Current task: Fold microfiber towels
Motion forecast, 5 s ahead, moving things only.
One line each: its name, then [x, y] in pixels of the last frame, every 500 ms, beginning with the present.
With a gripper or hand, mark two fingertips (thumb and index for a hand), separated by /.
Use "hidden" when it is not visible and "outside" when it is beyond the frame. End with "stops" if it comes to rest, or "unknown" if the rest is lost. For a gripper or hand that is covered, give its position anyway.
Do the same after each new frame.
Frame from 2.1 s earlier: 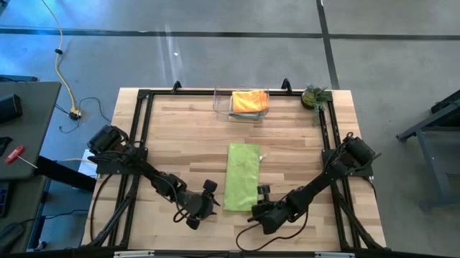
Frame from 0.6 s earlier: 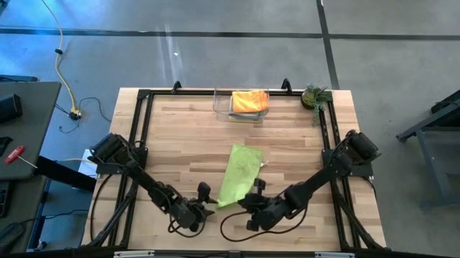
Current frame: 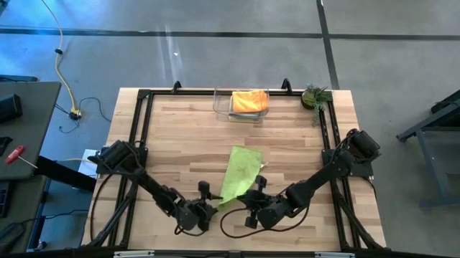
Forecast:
green microfiber towel: [240, 177] [240, 177] [240, 177] [240, 177] [240, 177] [240, 177] [239, 182] [239, 186] [241, 178] [243, 171] [245, 167]
robot's left gripper: [223, 198]/[223, 207] [217, 203]/[218, 209] [217, 206]/[217, 208] [218, 202]/[219, 212] [219, 203]/[219, 212] [222, 202]/[223, 210] [219, 205]/[219, 206] [218, 211]/[218, 211] [231, 178]/[231, 179] [232, 160]/[232, 160] [235, 154]/[235, 155]
robot's right gripper: [237, 198]/[237, 198] [238, 198]/[238, 198] [238, 198]/[238, 198] [238, 197]/[238, 197] [238, 197]/[238, 197] [238, 197]/[238, 197] [240, 203]/[240, 203] [248, 216]/[248, 216] [252, 185]/[252, 185] [256, 167]/[256, 167] [262, 161]/[262, 161]

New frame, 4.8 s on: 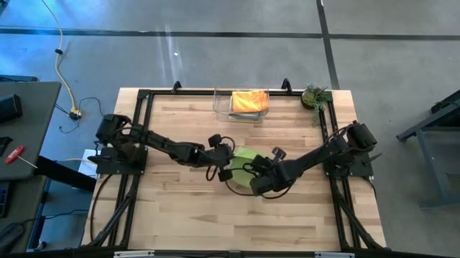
robot's left gripper: [234, 156]/[234, 156] [229, 154]/[230, 159] [224, 168]/[225, 172] [235, 175]/[235, 177] [232, 172]/[232, 172] [228, 171]/[228, 171] [229, 165]/[229, 165] [238, 165]/[238, 165] [237, 166]/[237, 166] [233, 170]/[233, 170] [228, 176]/[228, 176]
robot's right gripper: [260, 163]/[260, 163] [262, 159]/[262, 159] [262, 155]/[263, 153] [260, 156]/[261, 154] [252, 151]/[252, 150] [245, 149]/[244, 142] [244, 149]/[243, 148] [240, 145]/[240, 145] [247, 142]/[247, 142] [247, 154]/[247, 154] [246, 152]/[246, 152]

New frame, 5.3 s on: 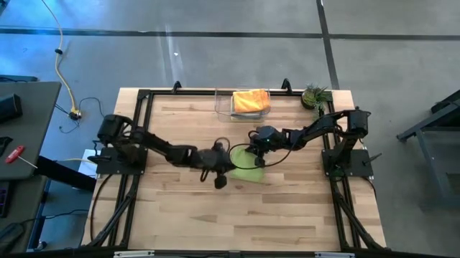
green microfiber towel: [247, 165] [247, 164] [247, 163] [246, 161] [245, 158] [245, 156] [245, 157] [245, 157] [246, 156] stops
robot's left gripper: [235, 169]/[235, 169] [241, 155]/[241, 155] [237, 154]/[237, 154] [237, 153]/[237, 153] [235, 154]/[235, 154] [233, 150]/[233, 150] [231, 146]/[231, 146] [232, 171]/[232, 175] [233, 168]/[233, 177] [233, 166]/[233, 168] [240, 164]/[240, 164]
robot's right gripper: [246, 151]/[246, 151] [244, 151]/[244, 151] [249, 146]/[249, 146] [255, 154]/[255, 154] [256, 144]/[256, 144] [254, 144]/[254, 144] [251, 156]/[251, 155] [254, 173]/[254, 164] [254, 174]/[254, 165] [253, 174]/[253, 164] [251, 172]/[251, 158]

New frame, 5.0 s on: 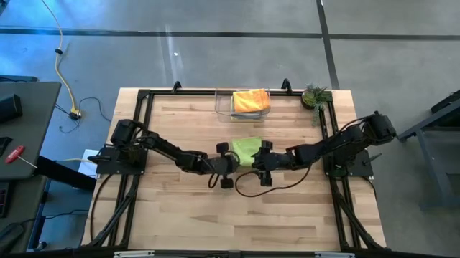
green microfiber towel: [247, 153] [247, 152] [247, 151] [246, 139] [246, 117] [247, 91] [248, 82] [247, 97] [247, 98] stops
hand on the right: outside outside outside outside outside outside [275, 248]/[276, 240] [272, 256]/[271, 250] [275, 255]/[272, 247] [290, 256]/[285, 248] outside
robot's left gripper: [240, 164]/[240, 164] [242, 162]/[242, 162] [242, 160]/[242, 162] [220, 153]/[222, 159] [211, 148]/[212, 153] [210, 144]/[212, 149] stops
robot's right gripper: [251, 172]/[251, 158] [251, 164]/[252, 153] [249, 159]/[249, 158] [249, 155]/[249, 155] [246, 117]/[246, 117] [247, 87]/[247, 87] [249, 86]/[249, 86] [246, 104]/[246, 103] [243, 107]/[244, 98] [252, 106]/[252, 103] [258, 95]/[258, 95]

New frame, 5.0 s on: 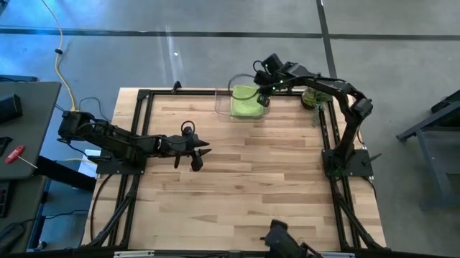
robot's left gripper: [209, 145]/[211, 149] [209, 145]/[211, 149] [208, 145]/[210, 149] [208, 144]/[209, 146] [208, 145]/[208, 145] [208, 145]/[208, 145] [208, 145]/[208, 145] [208, 144]/[208, 144] [210, 139]/[210, 139] [209, 133]/[209, 133] [208, 129]/[208, 129]
robot's right gripper: [258, 95]/[258, 95] [255, 106]/[255, 106] [249, 97]/[249, 97] [238, 103]/[238, 103] [239, 100]/[239, 100] [257, 107]/[257, 107] [255, 104]/[255, 104] [251, 102]/[251, 102] [247, 101]/[247, 101] [242, 94]/[242, 94] [242, 99]/[242, 99]

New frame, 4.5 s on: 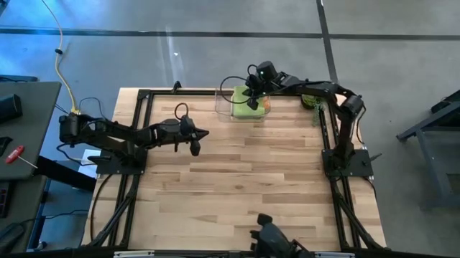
robot's left gripper: [209, 133]/[209, 133] [208, 129]/[208, 129] [208, 125]/[208, 125] [202, 128]/[202, 128] [196, 131]/[196, 131] [193, 137]/[193, 137] [188, 136]/[188, 136] [181, 136]/[181, 136] stops
robot's right gripper: [242, 94]/[242, 94] [242, 99]/[242, 99] [244, 98]/[244, 98] [266, 117]/[266, 117] [287, 124]/[287, 124] [292, 124]/[292, 124] stops

